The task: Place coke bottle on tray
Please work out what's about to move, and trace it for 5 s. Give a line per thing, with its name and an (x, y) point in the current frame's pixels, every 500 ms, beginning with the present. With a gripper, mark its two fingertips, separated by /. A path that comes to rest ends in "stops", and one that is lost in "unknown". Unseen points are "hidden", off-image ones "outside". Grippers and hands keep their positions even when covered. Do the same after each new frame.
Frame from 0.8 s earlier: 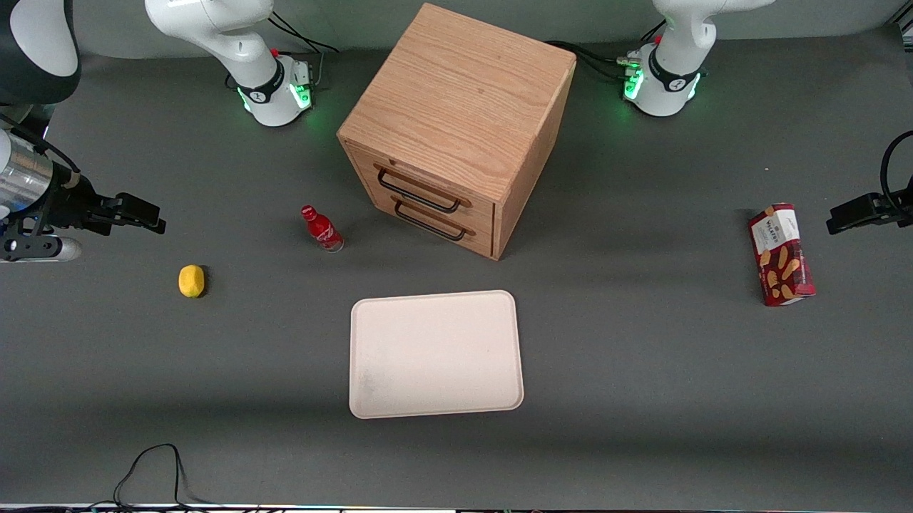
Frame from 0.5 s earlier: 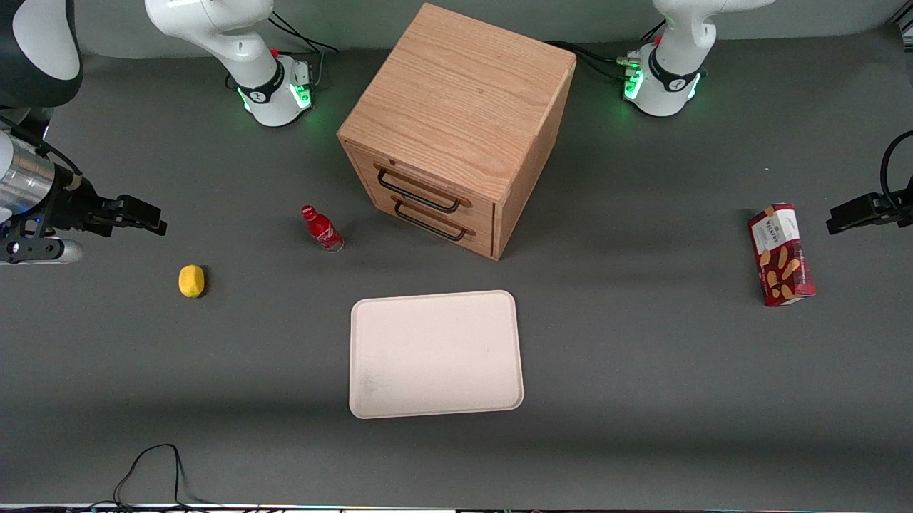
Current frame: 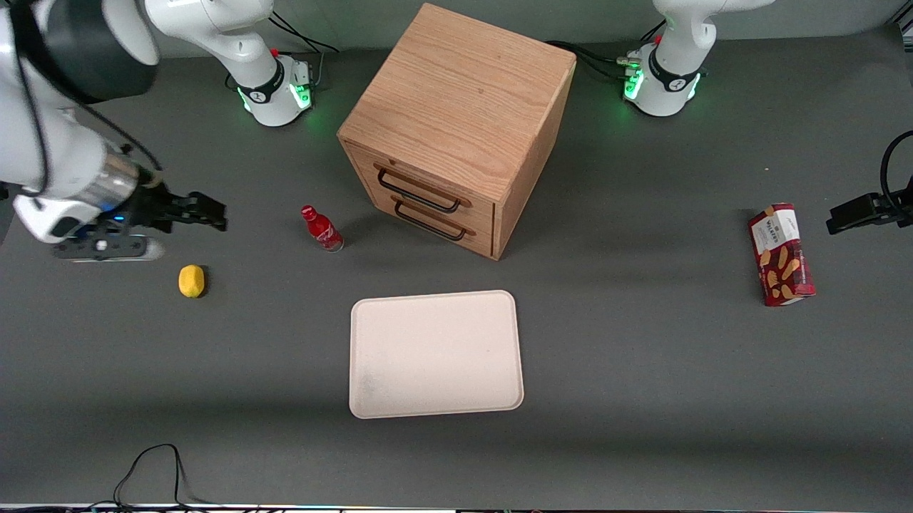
red coke bottle: (322, 229) (322, 229) (322, 229) (322, 229) (322, 229) (322, 229) (322, 229) (322, 234) (309, 235) (315, 283) (325, 340)
gripper: (174, 228)/(224, 226) (254, 240)/(300, 239) (281, 222)/(323, 221) (285, 214)/(325, 213) (289, 214)/(328, 213) (293, 217)/(327, 216) (303, 217)/(320, 217) (305, 218)/(318, 218) (289, 217)/(304, 216) (256, 235)/(273, 234) (287, 337)/(303, 336)

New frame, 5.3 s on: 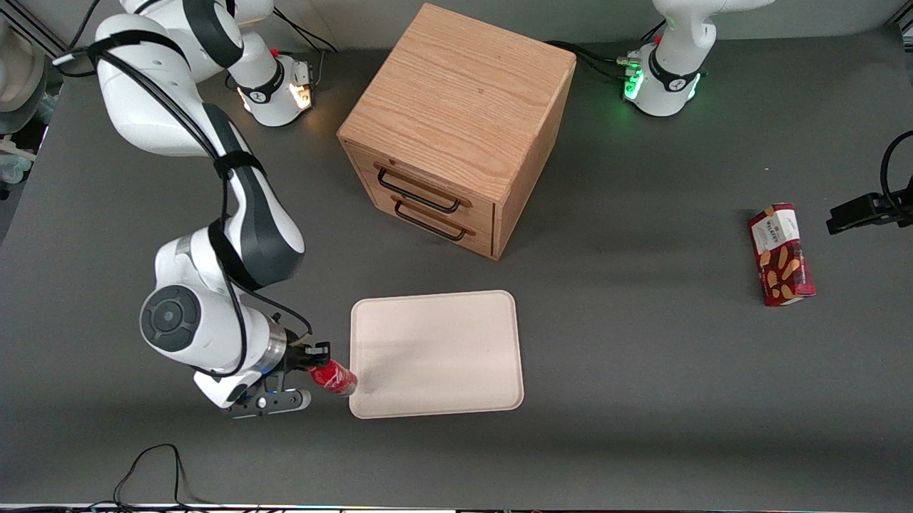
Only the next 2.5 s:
red coke bottle: (331, 375) (355, 385) (368, 386) stops
gripper: (308, 366)/(323, 364) (334, 375)/(349, 373) (333, 376)/(356, 372) (308, 377)/(353, 369) (206, 303)/(256, 299) (157, 214)/(205, 214)

